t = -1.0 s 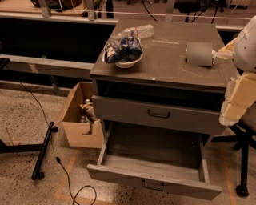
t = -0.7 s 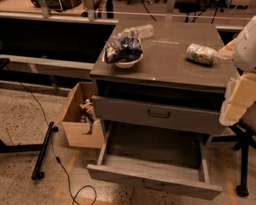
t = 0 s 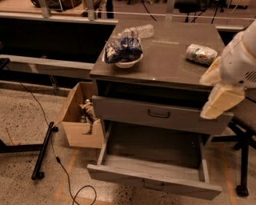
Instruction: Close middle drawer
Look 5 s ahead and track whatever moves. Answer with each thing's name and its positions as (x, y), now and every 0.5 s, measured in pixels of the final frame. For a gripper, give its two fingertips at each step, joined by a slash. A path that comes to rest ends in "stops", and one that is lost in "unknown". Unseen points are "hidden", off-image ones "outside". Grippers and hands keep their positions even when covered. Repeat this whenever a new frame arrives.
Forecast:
robot gripper: (201, 82)/(203, 116) (178, 115)/(179, 126) (157, 141)/(156, 147) (156, 144)/(156, 150) (146, 157)/(146, 163) (127, 165)/(126, 171) (112, 171)/(111, 177) (105, 173)/(104, 177) (102, 178)/(101, 183) (104, 183)/(103, 188) (108, 183)/(107, 188)

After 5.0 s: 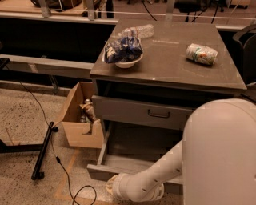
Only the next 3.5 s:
gray middle drawer with black handle: (154, 160) (154, 158) (154, 152) (154, 146) (154, 140) (154, 134) (154, 132) (153, 131)
robot gripper: (108, 183)/(107, 188) (115, 177)/(114, 181) (119, 168)/(118, 172) (122, 158)/(120, 162) (120, 149)/(119, 153) (118, 140)/(117, 144) (117, 139)/(115, 143) (114, 143)/(113, 147)

